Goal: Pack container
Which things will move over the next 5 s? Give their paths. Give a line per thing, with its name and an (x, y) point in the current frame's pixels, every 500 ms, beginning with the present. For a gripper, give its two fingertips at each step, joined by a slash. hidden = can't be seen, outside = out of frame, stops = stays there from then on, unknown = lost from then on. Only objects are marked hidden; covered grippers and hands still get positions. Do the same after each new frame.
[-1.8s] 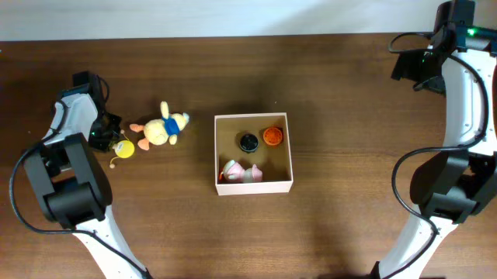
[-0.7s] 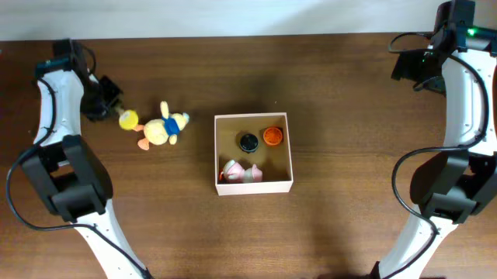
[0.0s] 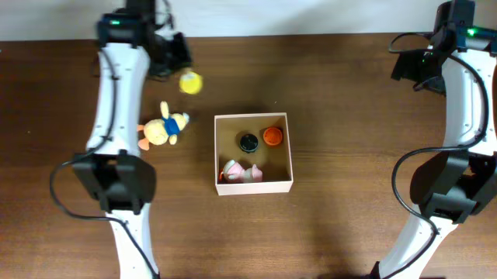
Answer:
yellow rattle drum with wooden handle: (189, 81) (223, 110) (234, 132) (233, 141) (236, 147) (238, 155) (230, 150) (227, 148) (224, 152) stops
robot's left gripper: (192, 68)/(196, 66) (240, 101)/(244, 101) (233, 115)/(237, 115) (231, 126)/(235, 126) (241, 138)/(245, 138) (236, 142)/(240, 142) (228, 139)/(232, 138) (223, 135)/(227, 135) (215, 135)/(237, 134) (222, 101)/(245, 99) (159, 87)/(186, 82)

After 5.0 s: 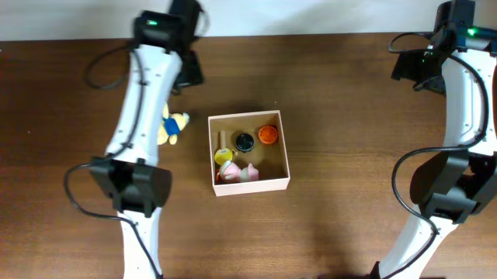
yellow plush duck with blue shirt: (162, 128) (162, 128) (163, 128) (163, 129) (165, 133) (161, 130) (158, 128) (158, 125) (171, 101) (217, 82) (240, 95)
robot's left gripper: (159, 87)/(186, 82) (138, 115)/(165, 116) (148, 111)/(174, 118) (155, 122)/(175, 128) (161, 130)/(179, 136) (149, 126)/(168, 134) (158, 133)/(160, 134) (158, 138)/(161, 139) (160, 99)/(165, 100) (220, 84)/(224, 87) (237, 95)/(241, 99)

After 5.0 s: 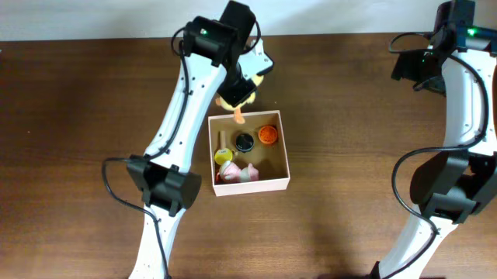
yellow plush duck with blue shirt: (240, 95) (252, 118) (245, 133) (242, 147) (254, 155) (254, 158) (252, 157) stops
robot's left gripper: (237, 95)/(241, 99) (251, 117)/(254, 121) (231, 146)/(234, 149) (239, 151)/(241, 155) (253, 157)/(254, 162) (251, 159)/(251, 163) (247, 148)/(252, 175) (245, 142)/(250, 171) (254, 111)/(260, 143) (239, 60)/(258, 94) (130, 37)/(170, 53)

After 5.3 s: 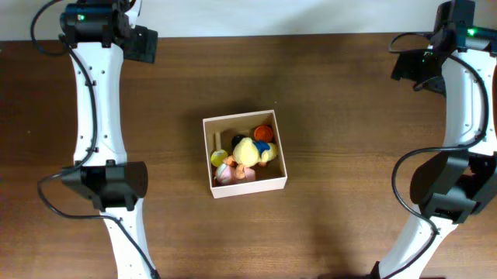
robot's left gripper: (105, 43)/(147, 51) (105, 49)/(147, 57) (89, 47)/(137, 53) (44, 34)/(104, 36) (69, 102)/(122, 99) (95, 161)/(142, 156) (113, 173)/(157, 172) (119, 181)/(162, 180) stops

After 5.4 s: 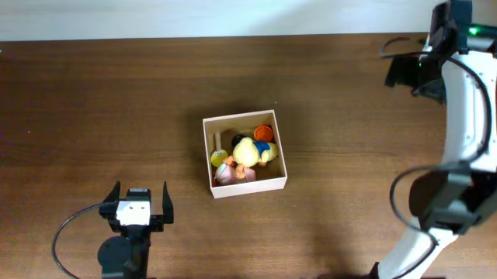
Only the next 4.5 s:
robot's right gripper: (390, 81)/(430, 93) (389, 60)/(436, 70) (364, 119)/(410, 123) (359, 154)/(402, 155) (354, 167)/(395, 166) (346, 173)/(385, 170) stops

